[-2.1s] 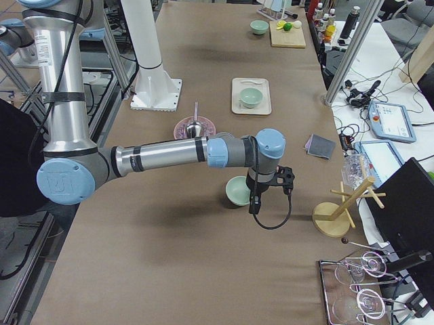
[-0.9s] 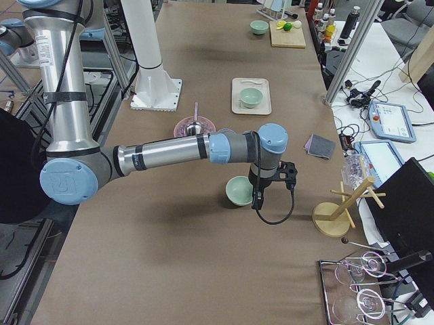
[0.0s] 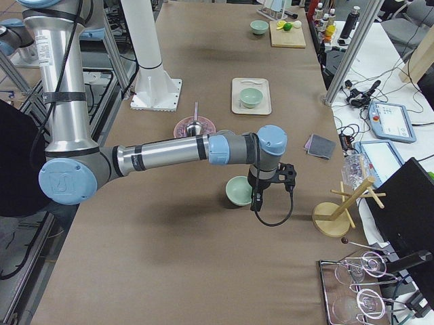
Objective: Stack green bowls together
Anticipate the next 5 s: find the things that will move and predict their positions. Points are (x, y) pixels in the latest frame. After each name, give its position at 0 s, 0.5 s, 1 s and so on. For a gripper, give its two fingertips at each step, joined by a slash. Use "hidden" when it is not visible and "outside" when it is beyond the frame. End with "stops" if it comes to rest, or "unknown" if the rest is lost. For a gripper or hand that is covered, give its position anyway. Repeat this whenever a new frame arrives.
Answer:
green bowl: (259, 27) (259, 27) (259, 27) (259, 27) (259, 27) (259, 27) (259, 27) (265, 23) (271, 19) (275, 18) (272, 33)
robot's left gripper: outside outside outside/(252, 4) (259, 9)/(260, 14) (257, 18)/(258, 24) (254, 19)/(255, 25) (254, 22)/(254, 24) (259, 16)/(259, 16) (269, 6)/(269, 6) (269, 13)/(269, 13) (265, 31)/(265, 31)

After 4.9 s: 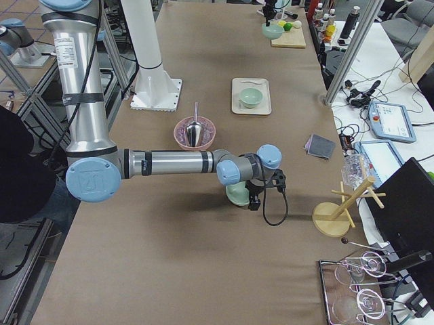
green bowl: (241, 191) (241, 190) (241, 190) (247, 182) (253, 176) (257, 170) (262, 165) (262, 165) (262, 165) (266, 158) (271, 149)
green bowl: (273, 31) (271, 39) (270, 46) (267, 57) (262, 68) (256, 79) (250, 89) (251, 91) (251, 92) stops
robot's left gripper: (266, 26)/(266, 26) (264, 37)/(264, 37) (263, 41)/(263, 42) (261, 51)/(261, 51) (256, 65)/(256, 65) (248, 76)/(248, 76) (247, 83)/(248, 83) (248, 86)/(248, 86) (248, 86)/(249, 86) (250, 84)/(252, 86) (256, 74)/(260, 78)
robot's right gripper: (247, 189)/(250, 208) (243, 192)/(246, 211) (243, 199)/(244, 204) (247, 196)/(247, 197) (258, 184)/(258, 185) (264, 178)/(264, 179) (264, 178)/(264, 179) (265, 178)/(265, 179) (265, 178)/(265, 179) (266, 177)/(266, 178) (273, 161)/(273, 162)

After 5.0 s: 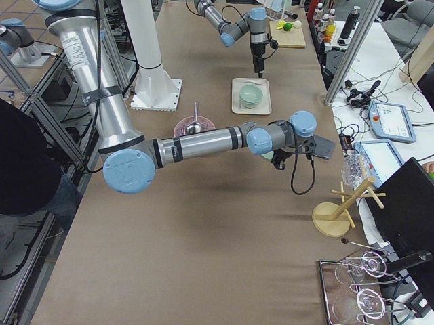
green bowl: (271, 149) (268, 126) (266, 103) (262, 95) (257, 94) (253, 92) stops
robot's left gripper: (256, 74)/(260, 78) (261, 52)/(265, 55) (262, 43)/(267, 45) (263, 42)/(267, 45) (263, 42)/(267, 45) (263, 43)/(267, 45) (263, 43)/(267, 45) (264, 41)/(268, 43) (271, 21)/(273, 25) outside/(270, 3) outside
robot's right gripper: (273, 161)/(273, 162) (272, 128)/(272, 129) (263, 107)/(263, 108) (260, 95)/(260, 96) (255, 96)/(255, 96) (253, 96)/(253, 97) (253, 94)/(253, 101) (258, 87)/(258, 102) (268, 89)/(266, 105) (282, 128)/(282, 145) (276, 180)/(280, 200)

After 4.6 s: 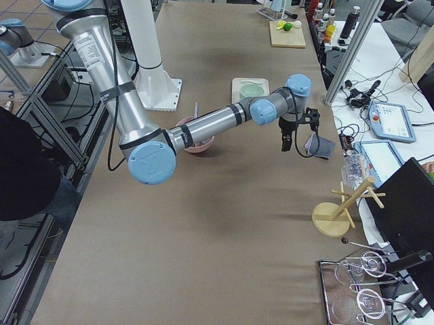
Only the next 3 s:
robot's left gripper: outside/(269, 1) outside outside outside/(247, 1) stops
robot's right gripper: (284, 136)/(284, 153) (274, 184)/(277, 205) (262, 195)/(262, 218) stops

